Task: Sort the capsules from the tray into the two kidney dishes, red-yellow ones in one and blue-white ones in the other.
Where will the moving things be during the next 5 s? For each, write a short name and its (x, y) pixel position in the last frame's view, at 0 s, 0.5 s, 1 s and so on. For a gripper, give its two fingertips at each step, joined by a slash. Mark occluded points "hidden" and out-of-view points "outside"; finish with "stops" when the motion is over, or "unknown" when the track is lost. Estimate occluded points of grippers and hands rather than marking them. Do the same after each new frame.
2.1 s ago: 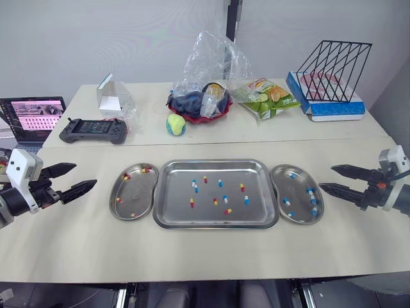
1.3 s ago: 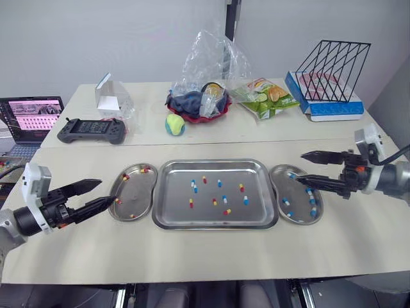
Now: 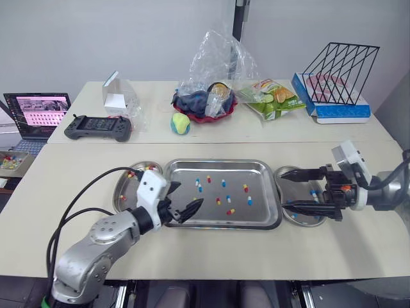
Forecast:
red-yellow capsule: (195, 201) (196, 201) hidden hidden (145, 167) (144, 167) (144, 167) (143, 167) (141, 168) (139, 169) (137, 169)
red-yellow capsule: (209, 179) (210, 179) (211, 179) (210, 179) (208, 179) (207, 179) (207, 179) (206, 179) (204, 179) (202, 179) (201, 179)
left gripper: (181, 184)/(204, 199) (187, 195)/(207, 203) (191, 200)/(203, 203) (184, 184)/(187, 187) (151, 162)/(154, 164) (119, 165)/(128, 169) (81, 163)/(100, 169) (44, 160)/(72, 169) (48, 160)/(74, 173) (53, 160)/(76, 177) (61, 160)/(80, 182)
right gripper: (281, 176)/(281, 205) (287, 173)/(286, 203) (290, 170)/(287, 200) (288, 168)/(284, 197) (282, 166)/(279, 195) (292, 163)/(286, 189) (310, 160)/(299, 181) (327, 157)/(313, 174) (320, 155)/(306, 174) (314, 154)/(299, 174) (296, 155)/(283, 175)

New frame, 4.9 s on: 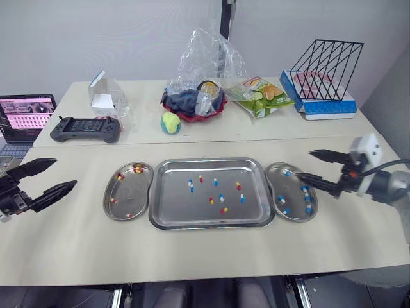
red-yellow capsule: (137, 169) (135, 169) (133, 169) (130, 171) (128, 171) stops
blue-white capsule: (190, 183) (188, 182) (186, 182) (184, 183) (183, 182) (183, 182) (183, 183) (181, 184) (181, 185) (181, 186) hidden
left gripper: (57, 160)/(77, 181) (76, 163)/(92, 188) (94, 166)/(107, 195) (91, 167)/(104, 194) (87, 165)/(101, 193) (88, 171)/(102, 199) (88, 177)/(102, 205) stops
right gripper: (308, 152)/(294, 174) (248, 167)/(239, 180) (188, 182)/(184, 187) (179, 177)/(174, 187) (174, 175)/(169, 186) (174, 176)/(169, 187) (177, 178)/(173, 186) (176, 180)/(172, 187) (177, 181)/(172, 188) (177, 182)/(172, 189) (175, 185)/(174, 188)

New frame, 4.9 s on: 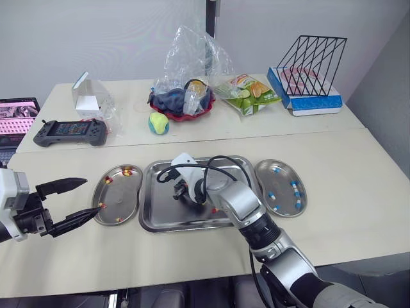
red-yellow capsule: (126, 172) (125, 172) (125, 172) (129, 171) (129, 171) (130, 171) (131, 170) (132, 170) (135, 169) (139, 169) (139, 169)
blue-white capsule: hidden hidden hidden (189, 190) (189, 190) (190, 190) (191, 190) (192, 190) (194, 190) (197, 189) (198, 189)
red-yellow capsule: hidden hidden hidden (193, 179) (193, 179) (194, 179) (196, 178) (196, 178) (199, 178) (202, 178) (202, 178)
left gripper: (88, 180)/(102, 207) (89, 180)/(103, 207) (89, 180)/(103, 207) (88, 180)/(102, 206) (84, 180)/(98, 203) (79, 183)/(94, 203) (74, 187)/(90, 204) (72, 186)/(88, 203) (72, 185)/(89, 202) (73, 186)/(90, 203) (74, 187)/(91, 205)
right gripper: (176, 185)/(174, 188) (175, 185)/(173, 188) (180, 177)/(178, 180) (223, 159)/(221, 161) (268, 176)/(267, 178) (301, 176)/(293, 182) (329, 170)/(314, 180) (345, 171)/(325, 181) (350, 172)/(329, 181) (344, 165)/(323, 175) (332, 154)/(313, 166)

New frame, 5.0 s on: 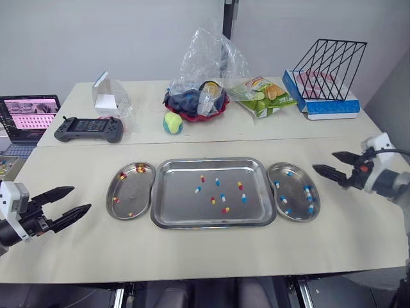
red-yellow capsule: (139, 169) (143, 168) (136, 169) (134, 170) (132, 170) (131, 171) (130, 171) (126, 173) (121, 175) (121, 175) (125, 173)
blue-white capsule: (277, 184) (281, 186) hidden hidden hidden hidden (268, 182) (265, 181) (261, 180) (261, 180) hidden
blue-white capsule: (198, 189) (201, 189) (195, 190) (190, 188) (184, 187) (178, 182) (174, 178) hidden hidden hidden (204, 164)
red-yellow capsule: (202, 178) (206, 179) (200, 178) (198, 178) (197, 178) (196, 178) hidden hidden hidden hidden (191, 179)
left gripper: (74, 187)/(92, 205) (80, 187)/(97, 204) (90, 187)/(105, 207) (91, 187)/(106, 207) (92, 187)/(107, 206) (93, 186)/(108, 205) (93, 185)/(108, 204) stops
right gripper: (331, 153)/(312, 166) (250, 142)/(238, 165) (201, 173)/(192, 197) (197, 179)/(192, 195) (194, 186)/(191, 193) (189, 184)/(187, 191) (178, 177)/(173, 185) (166, 178)/(161, 185) (163, 179)/(161, 183) (164, 178)/(163, 181) (205, 162)/(204, 166)

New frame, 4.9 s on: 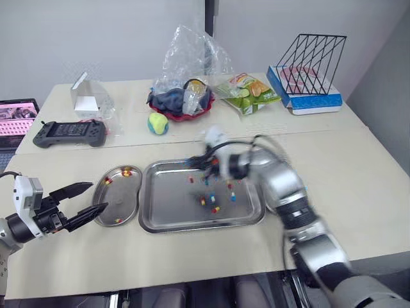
red-yellow capsule: (126, 173) (124, 174) (126, 173) (126, 173) (127, 173) (127, 173) (138, 171) (148, 168) (151, 167) stops
blue-white capsule: hidden (264, 181) (265, 181) (265, 181) (265, 181) (265, 181) (275, 184) (286, 187) (289, 187) stops
blue-white capsule: (188, 162) (268, 171) (277, 181) (277, 181) (277, 181) (277, 182) (288, 185) (299, 189) (301, 190) stops
red-yellow capsule: (191, 179) (190, 180) (192, 179) (192, 179) (192, 179) (192, 179) (201, 179) (210, 178) hidden (214, 178) (215, 178)
left gripper: (94, 184)/(109, 203) (99, 180)/(113, 200) (99, 180)/(113, 199) (94, 179)/(109, 198) (89, 178)/(104, 197) (84, 177)/(99, 196) (125, 167)/(141, 186) (167, 157)/(183, 176) (197, 163)/(217, 177) (204, 175)/(222, 182) (208, 178)/(223, 182)
right gripper: (189, 160)/(188, 164) (269, 169)/(268, 173) (286, 167)/(278, 184) (304, 162)/(292, 178) (322, 157)/(307, 171) (340, 152)/(321, 164) (327, 155)/(313, 173) (314, 157)/(304, 181) (310, 161)/(299, 187) (311, 163)/(299, 190) (313, 163)/(300, 189)

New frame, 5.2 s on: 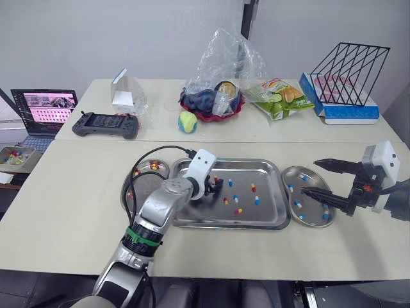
red-yellow capsule: (153, 166) (153, 166) hidden hidden (147, 167) (146, 168) (145, 168) (143, 169) hidden hidden hidden
blue-white capsule: (291, 189) (291, 188) (289, 187) (287, 187) (286, 186) (284, 186) (282, 185) (280, 184) stops
blue-white capsule: (304, 190) (304, 190) (302, 190) (300, 189) (299, 188) (297, 187) (295, 186) (293, 185) stops
red-yellow capsule: (215, 178) (215, 178) hidden hidden (151, 179) (151, 178) (153, 177) (154, 176) hidden hidden hidden
left gripper: (210, 178)/(224, 180) (213, 177)/(216, 179) (192, 162)/(194, 164) (170, 148)/(173, 149) (148, 164)/(157, 169) (123, 168)/(138, 175) (98, 162)/(117, 172) (72, 157)/(96, 169) (90, 158)/(111, 174) (137, 162)/(151, 184) (183, 166)/(192, 194)
right gripper: (313, 162)/(300, 189) (311, 162)/(299, 189) (308, 161)/(296, 187) (306, 160)/(293, 185) (301, 163)/(292, 188) (310, 164)/(300, 186) (329, 164)/(314, 182) (349, 165)/(329, 178) (349, 165)/(329, 179) (337, 165)/(320, 183) (325, 165)/(311, 187)

